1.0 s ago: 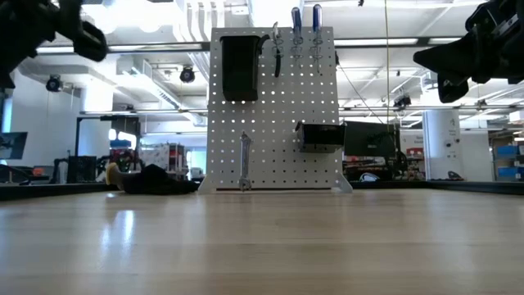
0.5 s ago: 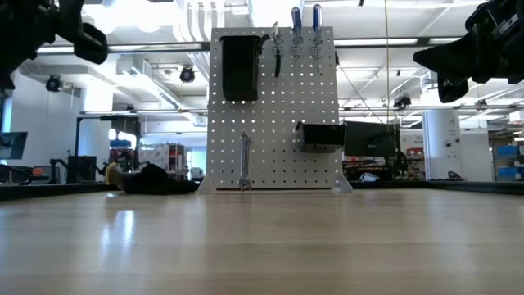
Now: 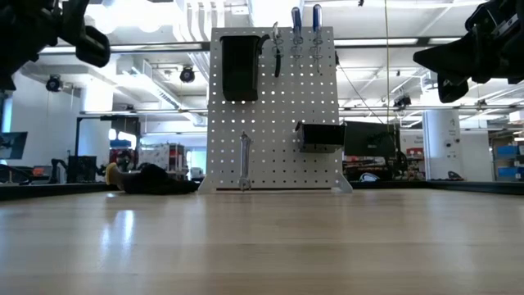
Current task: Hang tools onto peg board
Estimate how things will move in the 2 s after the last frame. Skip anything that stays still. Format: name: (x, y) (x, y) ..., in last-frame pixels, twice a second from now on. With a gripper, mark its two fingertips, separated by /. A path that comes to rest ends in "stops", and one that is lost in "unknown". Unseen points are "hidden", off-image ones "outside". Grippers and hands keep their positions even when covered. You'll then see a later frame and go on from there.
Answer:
robot's left gripper: outside outside outside outside (109, 5)/outside

